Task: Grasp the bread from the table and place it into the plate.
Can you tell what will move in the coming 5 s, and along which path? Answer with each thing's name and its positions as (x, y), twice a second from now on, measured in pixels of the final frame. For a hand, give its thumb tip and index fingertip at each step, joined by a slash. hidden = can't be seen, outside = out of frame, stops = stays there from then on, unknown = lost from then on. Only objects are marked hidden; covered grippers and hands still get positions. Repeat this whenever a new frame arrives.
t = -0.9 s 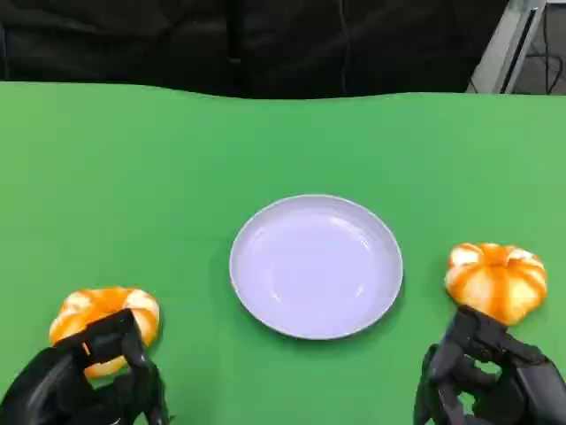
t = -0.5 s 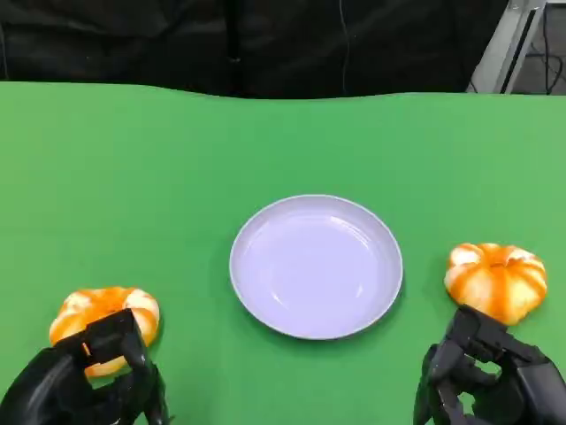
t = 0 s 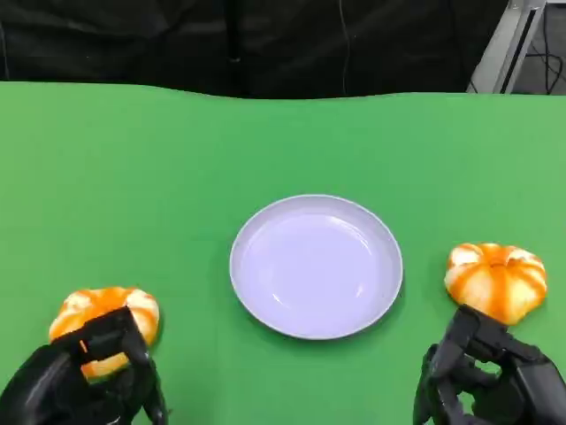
orange striped bread: (104, 331) (104, 331) (104, 331) (104, 331) (104, 331) (104, 331) (104, 331) (106, 327) (108, 325) (140, 292) (190, 240)
left robot hand: (148, 365)/(144, 367) (164, 380)/(164, 290) (126, 389)/(129, 286) (129, 390)/(130, 295) (131, 390)/(131, 300) (130, 387)/(130, 299) (129, 383)/(129, 297) (122, 363)/(128, 308) (125, 360)/(126, 313) (154, 331)/(154, 284) (199, 282)/(203, 232)

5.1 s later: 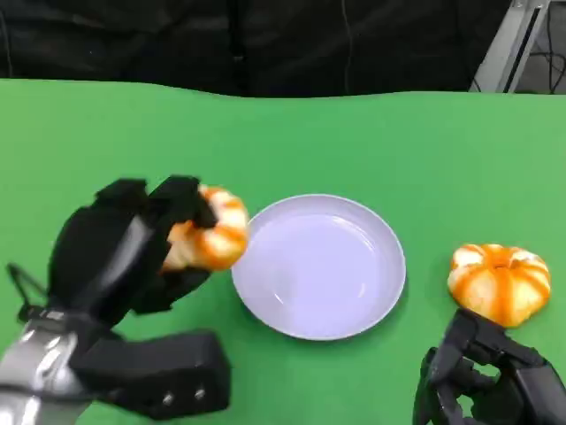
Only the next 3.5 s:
orange striped bread: (200, 229) (257, 243) (313, 257) (325, 295) stops
left robot hand: (208, 272)/(212, 222) (251, 281)/(272, 234) (294, 291)/(331, 246) (304, 310)/(341, 220) (313, 298)/(325, 192) (262, 284)/(253, 228) (120, 383)/(110, 382) (125, 374)/(113, 373)

